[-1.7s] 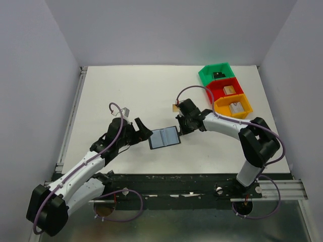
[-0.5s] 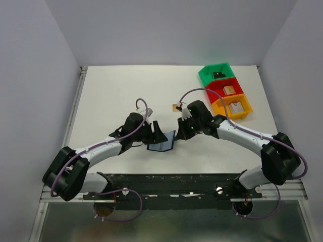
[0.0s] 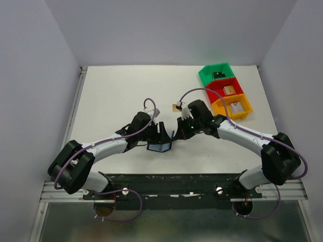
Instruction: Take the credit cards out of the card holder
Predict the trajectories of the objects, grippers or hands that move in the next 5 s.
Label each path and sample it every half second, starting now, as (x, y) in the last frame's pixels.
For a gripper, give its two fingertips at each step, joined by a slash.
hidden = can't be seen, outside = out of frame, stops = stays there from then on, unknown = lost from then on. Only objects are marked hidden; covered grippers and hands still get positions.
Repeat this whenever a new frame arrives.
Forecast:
robot's left gripper: (164, 141)/(172, 141) (162, 142)/(170, 141) (163, 141)/(173, 141) (163, 141)/(172, 141) (162, 139)/(171, 138) (163, 139)/(170, 139) (163, 142)/(171, 141) (163, 142)/(171, 142) (158, 139)/(167, 139) (157, 139)/(167, 139) (162, 142)/(173, 143)

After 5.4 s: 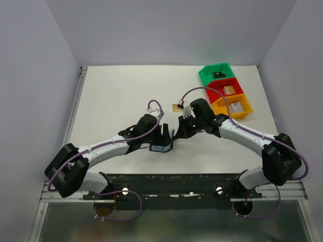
robot's left gripper: (161, 140)/(173, 141) (161, 141)/(172, 142) (161, 141)/(171, 142) (160, 142)/(171, 143) (160, 143)/(170, 144) (157, 142)/(168, 143) (146, 138)/(157, 137) (159, 138)/(167, 139) (163, 141)/(173, 143) stops

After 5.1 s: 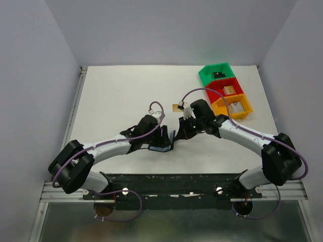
robot's left gripper: (162, 142)/(171, 143) (159, 141)/(168, 142) (156, 141)/(168, 142) (151, 138)/(166, 139) (155, 140)/(170, 142) (156, 134)/(170, 135) (156, 137)/(162, 137) (154, 140)/(158, 139) stops
robot's right gripper: (177, 137)/(177, 137) (177, 137)/(177, 137) (177, 137)/(177, 137) (177, 137)/(177, 137) (179, 138)/(179, 137) (184, 132)/(189, 130) (171, 134)/(172, 134) (166, 136)/(168, 136) (166, 139)/(168, 139) stops

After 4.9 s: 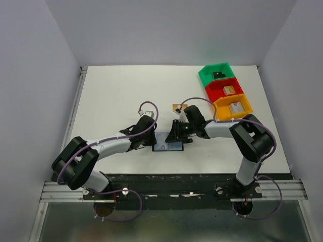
silver credit card: (160, 142) (160, 142) (161, 141) (161, 141) (162, 141) (163, 142) (163, 142) (166, 143) (167, 141) stops
robot's left gripper: (155, 141)/(157, 141) (155, 141)/(156, 141) (155, 141)/(156, 141) (156, 140)/(157, 140) (156, 140)/(157, 140) (156, 140)/(156, 140) (156, 140)/(156, 140) (157, 140)/(157, 140) (159, 139)/(159, 139) stops

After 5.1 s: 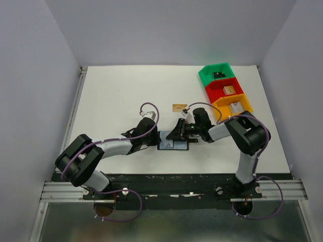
silver credit card: (168, 140) (169, 141) (169, 141) (170, 141) (170, 141) (171, 141) (174, 141) (176, 141) (176, 140) (170, 138) (169, 147)
robot's left gripper: (161, 141)/(161, 141) (161, 141)/(161, 141) (161, 141)/(161, 141) (160, 140)/(160, 140) (160, 140)/(160, 140) (160, 141)/(160, 141) (159, 141)/(159, 141) (156, 143)/(156, 143) (147, 140)/(159, 138) (147, 124)/(157, 128) (160, 134)/(162, 141)
robot's right gripper: (166, 138)/(168, 140) (169, 141)/(170, 142) (170, 140)/(172, 141) (172, 140)/(172, 140) (173, 140)/(173, 140) (175, 140)/(175, 140) (176, 140)/(176, 140) (179, 141)/(179, 141) (184, 136)/(184, 136) (174, 138)/(174, 138) (172, 146)/(172, 146)

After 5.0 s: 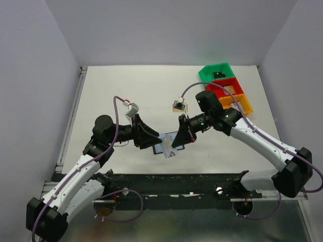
silver credit card: (169, 147) (168, 149) (168, 149) (168, 147) (164, 136) (160, 125) (160, 126) (163, 129) (165, 133) (165, 136) (165, 133)
robot's left gripper: (160, 134)/(162, 140) (162, 139)/(162, 143) (162, 141)/(162, 143) (162, 142)/(162, 142) (156, 129)/(156, 129) (152, 124)/(152, 124) (152, 123)/(152, 123) (152, 122)/(154, 128) (158, 128)/(158, 132) (159, 132)/(159, 134) (158, 131)/(158, 131)
robot's right gripper: (173, 146)/(173, 146) (173, 148)/(173, 148) (172, 148)/(172, 148) (171, 148)/(171, 144) (178, 133)/(182, 127) (168, 131)/(171, 127) (166, 128)/(166, 127) (169, 130)/(169, 130) (171, 134)/(171, 134) (172, 137)/(172, 137) (173, 136)/(175, 131)

